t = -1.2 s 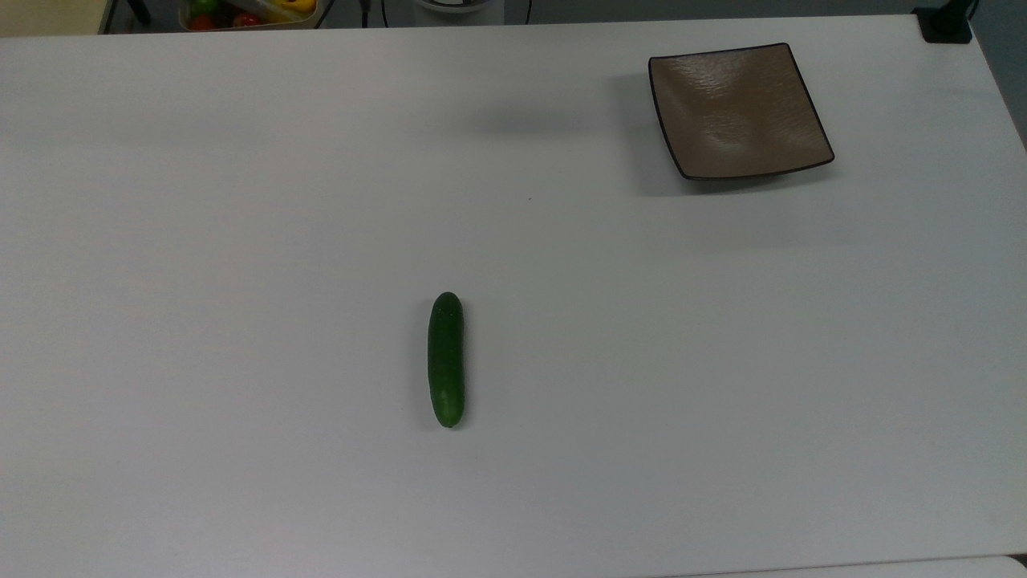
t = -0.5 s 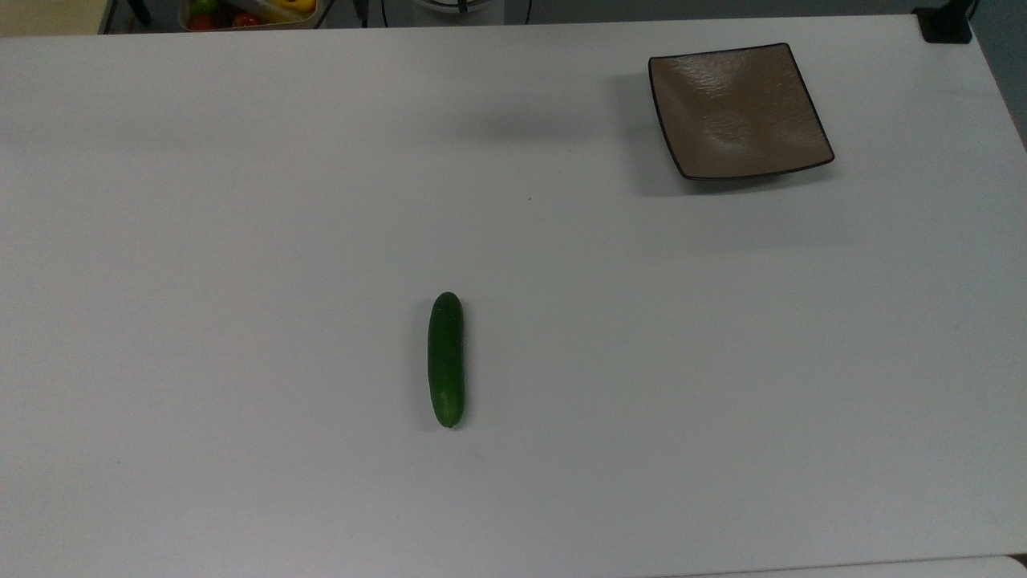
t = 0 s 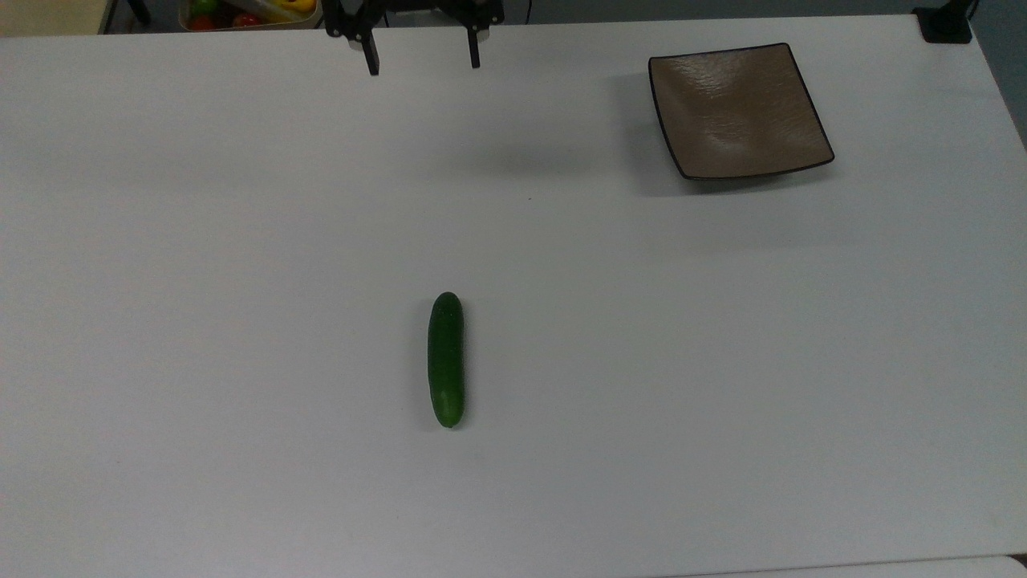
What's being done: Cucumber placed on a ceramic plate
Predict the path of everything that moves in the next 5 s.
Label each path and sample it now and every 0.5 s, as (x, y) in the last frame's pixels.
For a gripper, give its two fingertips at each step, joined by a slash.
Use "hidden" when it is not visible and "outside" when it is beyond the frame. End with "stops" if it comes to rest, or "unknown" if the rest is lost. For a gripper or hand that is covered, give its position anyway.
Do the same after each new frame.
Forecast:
green cucumber: (446, 360) (446, 360) (446, 360) (446, 360) (446, 360) (446, 360) (446, 360) (446, 360) (446, 360) (456, 344) (537, 251)
gripper: (380, 72)/(471, 65) (378, 139)/(469, 134) (382, 192)/(470, 188) (397, 261)/(482, 259) (413, 307)/(493, 309) (417, 335)/(493, 339) (414, 347)/(488, 350) (415, 358)/(481, 360) (430, 364)/(464, 364) (433, 360)/(469, 360) (515, 262)/(554, 261)

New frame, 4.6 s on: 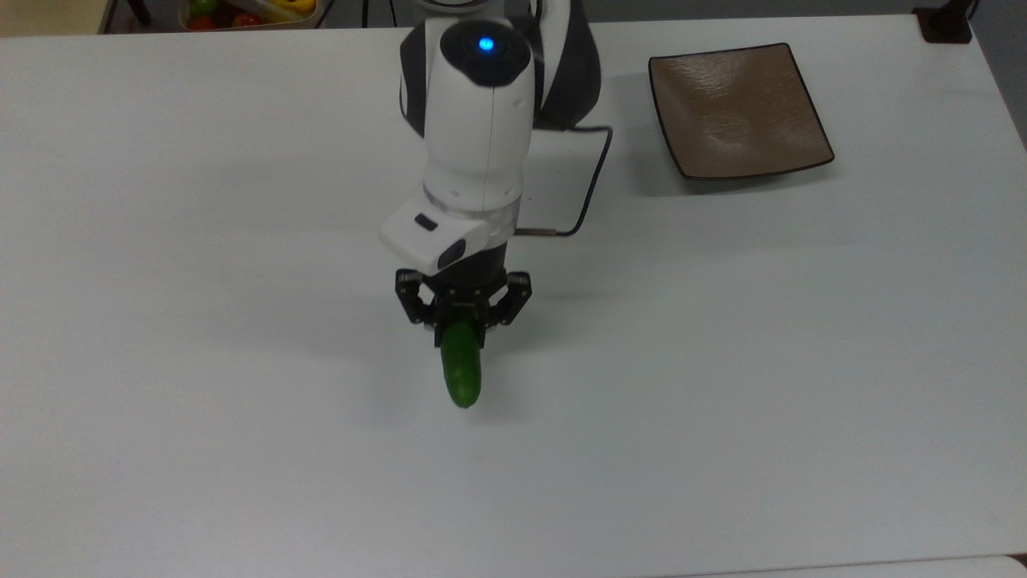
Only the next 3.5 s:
green cucumber: (461, 337) (567, 218) (677, 111) (739, 76) (742, 86) (738, 100) stops
gripper: (439, 345)/(476, 345) (545, 217)/(585, 216) (661, 107)/(699, 104) (722, 76)/(754, 73) (727, 95)/(756, 92) (715, 93)/(777, 90) (650, 42)/(727, 51) (514, 7)/(599, 25)

